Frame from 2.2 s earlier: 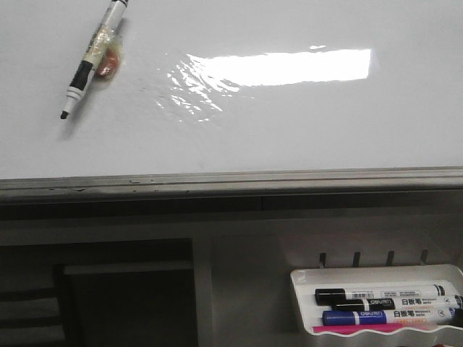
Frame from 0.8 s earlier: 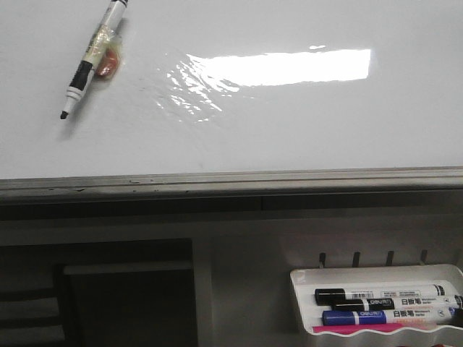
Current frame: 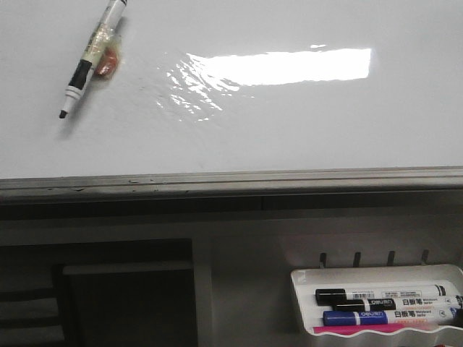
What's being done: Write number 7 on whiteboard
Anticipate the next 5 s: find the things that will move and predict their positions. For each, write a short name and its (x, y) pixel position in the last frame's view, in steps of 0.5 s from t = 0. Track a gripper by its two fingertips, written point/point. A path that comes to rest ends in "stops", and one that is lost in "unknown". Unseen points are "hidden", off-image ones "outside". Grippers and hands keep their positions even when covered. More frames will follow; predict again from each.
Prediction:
black whiteboard marker with taped red magnet: (95, 56) (95, 56) (95, 56) (95, 56) (96, 56) (96, 57) (126, 61) (202, 69) (247, 73) (248, 69) (248, 62)
left gripper: outside outside outside (1, 33)/(1, 13) (65, 59)/(55, 24) (112, 84)/(97, 39) (122, 102)/(114, 74) (182, 126)/(169, 105) (221, 139)/(206, 115) (222, 133)/(206, 110) (231, 90)/(212, 72)
right gripper: outside outside outside outside outside outside outside outside (345, 54)/(347, 25) (292, 55)/(288, 12) (286, 52)/(264, 19)

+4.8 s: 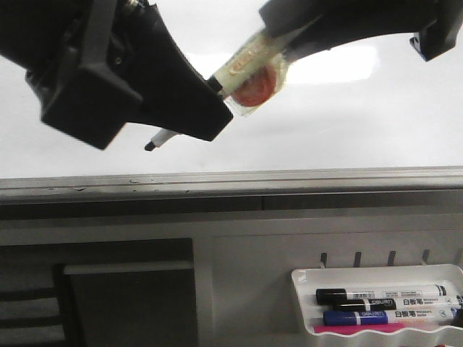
black whiteboard marker with taped red magnet: (248, 65) (247, 59) (291, 17) (285, 6) (262, 22) (265, 32) (287, 38) (292, 42) (275, 43) (275, 39) (273, 23)
left gripper: (223, 129)/(207, 106) (242, 33)/(221, 22) outside outside outside outside outside outside (223, 48)/(208, 32) (238, 102)/(222, 76) (246, 104)/(229, 77)
right gripper: (287, 54)/(264, 20) (286, 49)/(263, 17) outside outside (281, 20)/(265, 9) (296, 24)/(280, 11) (322, 31)/(305, 14) (331, 33)/(313, 14) (317, 28)/(297, 8) (320, 24)/(301, 5) (325, 30)/(316, 8)

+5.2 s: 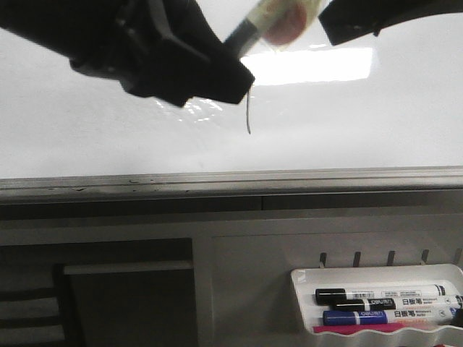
black whiteboard marker with taped red magnet: (271, 13) (114, 15) (71, 38) (88, 47) (93, 47) stops
left gripper: (247, 91)/(230, 65) (126, 56)/(112, 31) (86, 83)/(75, 53) (102, 71)/(72, 57) (103, 37)/(42, 49) outside outside outside outside outside outside
right gripper: (327, 35)/(326, 11) (415, 19)/(411, 7) (440, 9)/(435, 0) (442, 6)/(436, 0) (444, 3)/(439, 0) outside outside outside outside outside outside

